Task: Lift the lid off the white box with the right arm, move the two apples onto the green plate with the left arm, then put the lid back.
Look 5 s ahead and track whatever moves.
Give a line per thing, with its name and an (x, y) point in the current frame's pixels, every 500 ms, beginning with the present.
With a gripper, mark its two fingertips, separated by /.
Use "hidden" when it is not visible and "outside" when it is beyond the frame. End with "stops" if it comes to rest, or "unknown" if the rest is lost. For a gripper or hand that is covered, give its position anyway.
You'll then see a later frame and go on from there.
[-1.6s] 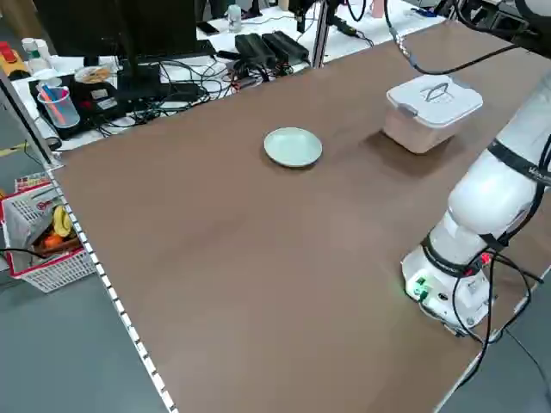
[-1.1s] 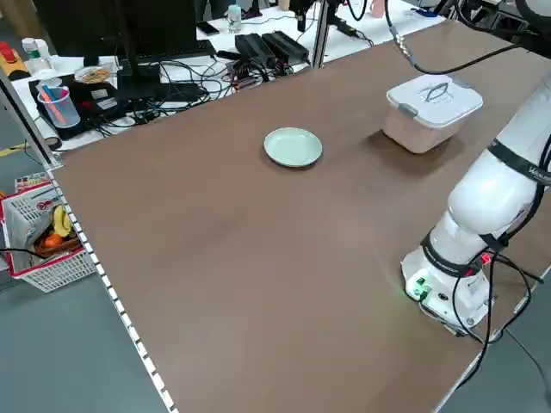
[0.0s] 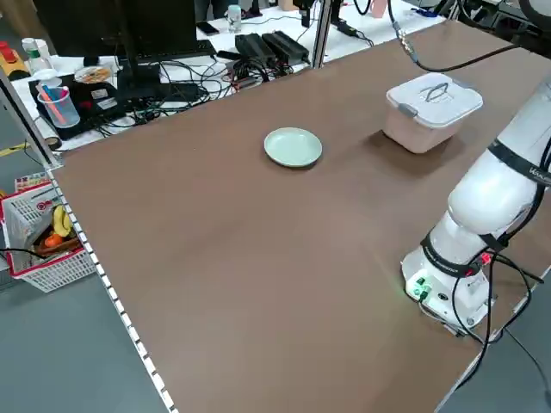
left gripper: (306, 27)/(335, 22) (303, 22)/(333, 17) (301, 16)/(331, 12) (299, 11)/(329, 7) outside outside outside outside outside outside outside
right gripper: outside outside outside (435, 52)/(460, 60) (433, 63)/(458, 71) (432, 73)/(455, 82) (429, 77)/(451, 88) (429, 81)/(446, 91) (434, 86)/(442, 91) (438, 88)/(441, 90) (442, 78)/(446, 79)

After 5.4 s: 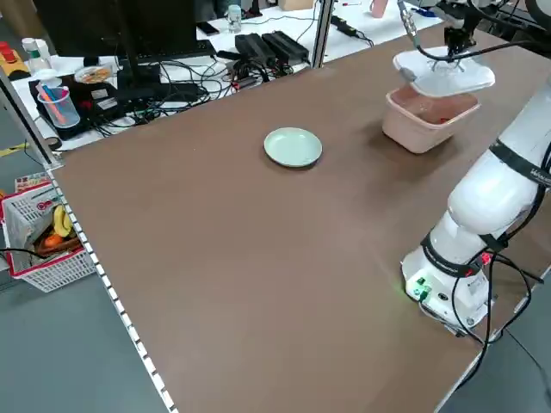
white box lid with grey handle: (444, 71) (449, 55) (453, 40) (456, 29) (457, 29) (459, 28) (460, 28) stops
left gripper: outside outside outside outside outside outside (447, 77)/(461, 69) (446, 97)/(461, 90) (445, 115)/(460, 107) (442, 121)/(458, 114) (440, 126)/(455, 119)
right gripper: (449, 59)/(452, 61) (452, 45)/(455, 47) (455, 30)/(459, 32) (458, 19)/(462, 21) (459, 20)/(462, 21) (460, 19)/(464, 21) (462, 18)/(465, 20) stops

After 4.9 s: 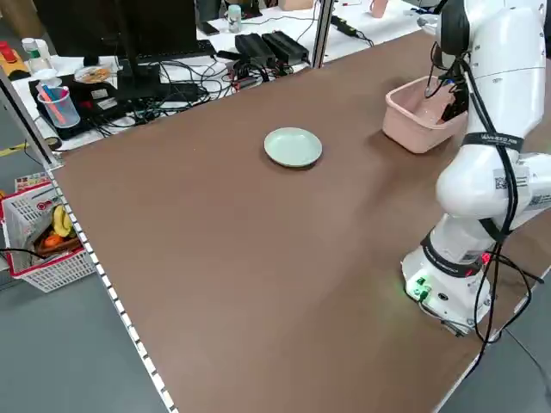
red-yellow apple: (443, 126) hidden hidden hidden hidden (432, 83) (382, 71) (342, 97) (302, 123) (290, 133) (285, 140)
left gripper: (440, 126)/(455, 119) (439, 126)/(454, 120) (438, 127)/(453, 121) (437, 128)/(451, 122) (437, 107)/(451, 102) (426, 86)/(440, 81) (375, 73)/(392, 70) (334, 99)/(352, 96) (292, 126)/(312, 122) (280, 133)/(302, 130) (274, 137)/(300, 132)

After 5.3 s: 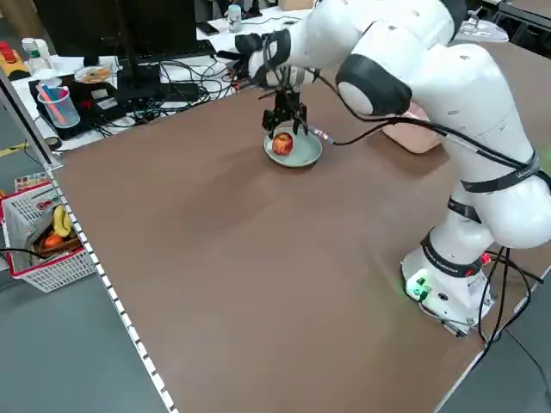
left gripper: (270, 139)/(299, 134) (331, 116)/(356, 112) (392, 93)/(414, 90) (418, 94)/(438, 90) (422, 109)/(441, 104) (424, 122)/(442, 117) (422, 126)/(442, 122) (422, 128)/(441, 124) (424, 129)/(441, 124) (422, 125)/(439, 121) (411, 105)/(429, 101)

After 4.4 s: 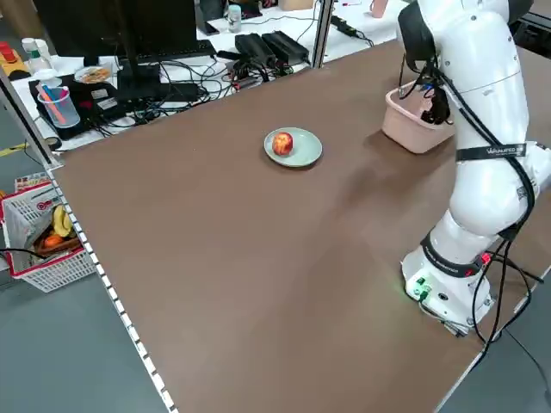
white box lid with grey handle: hidden hidden (463, 28) hidden hidden hidden hidden hidden hidden (437, 96) (436, 97)
dark red apple: hidden hidden (411, 89) (372, 100) (333, 110) (309, 120) (310, 129) (310, 136) (309, 138) stops
left gripper: (424, 129)/(441, 125) (413, 109)/(431, 105) (402, 89)/(421, 85) (363, 99)/(382, 95) (323, 109)/(343, 104) (300, 118)/(320, 114) (300, 128)/(321, 124) (298, 127)/(319, 123) (292, 111)/(315, 107) (286, 96)/(310, 91) (291, 77)/(317, 73)
right gripper: (465, 18)/(468, 20) (465, 18)/(468, 20) (465, 18)/(468, 20) (455, 26)/(458, 27) (445, 33)/(448, 35) (439, 44)/(442, 46) (438, 61)/(442, 62) (438, 73)/(442, 75) (439, 80)/(443, 82) (440, 87)/(443, 89) (439, 88)/(443, 90)

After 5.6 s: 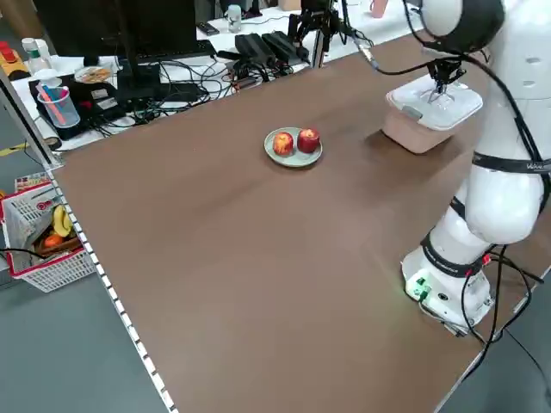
left gripper: (297, 55)/(325, 51) (310, 42)/(338, 37) (317, 33)/(346, 28) (316, 31)/(346, 26) (315, 30)/(345, 25) (314, 29)/(344, 24) (312, 28)/(341, 23) (309, 28)/(337, 23) stops
right gripper: (438, 90)/(442, 92) (438, 90)/(441, 92) (436, 89)/(442, 91) (432, 86)/(445, 91) (428, 84)/(447, 91) (428, 79)/(450, 87) (430, 68)/(451, 76) (433, 41)/(447, 51) (434, 23)/(450, 32) (435, 13)/(453, 21) (435, 12)/(453, 20)

